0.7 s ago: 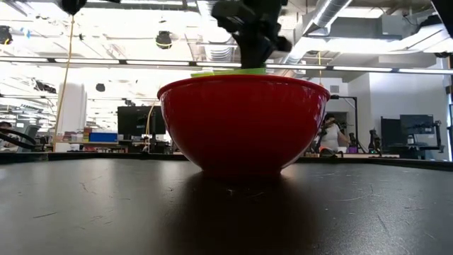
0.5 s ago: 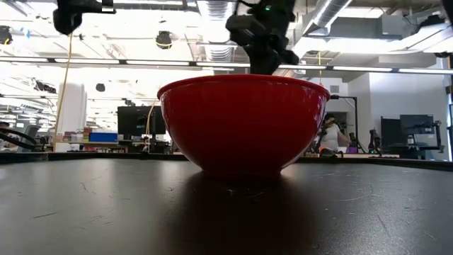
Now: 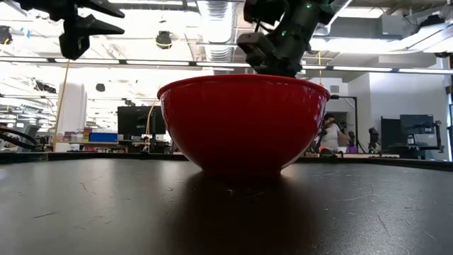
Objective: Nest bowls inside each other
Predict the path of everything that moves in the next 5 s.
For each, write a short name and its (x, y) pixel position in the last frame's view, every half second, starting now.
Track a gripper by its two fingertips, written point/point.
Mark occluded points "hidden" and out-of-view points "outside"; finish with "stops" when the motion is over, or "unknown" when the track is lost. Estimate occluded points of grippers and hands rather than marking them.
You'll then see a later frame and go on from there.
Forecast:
robot's left gripper: (124, 28)/(125, 16) (124, 27)/(125, 14) (124, 27)/(124, 14) (126, 8)/outside outside (122, 48)/(119, 36) (115, 60)/(113, 50) (106, 63)/(106, 62) stops
robot's right gripper: (257, 110)/(257, 110) (255, 129)/(257, 130) (257, 104)/(269, 112) outside/(279, 20) outside/(296, 0) (330, 50)/(329, 55) (355, 74)/(355, 75) (358, 65)/(357, 67) stops

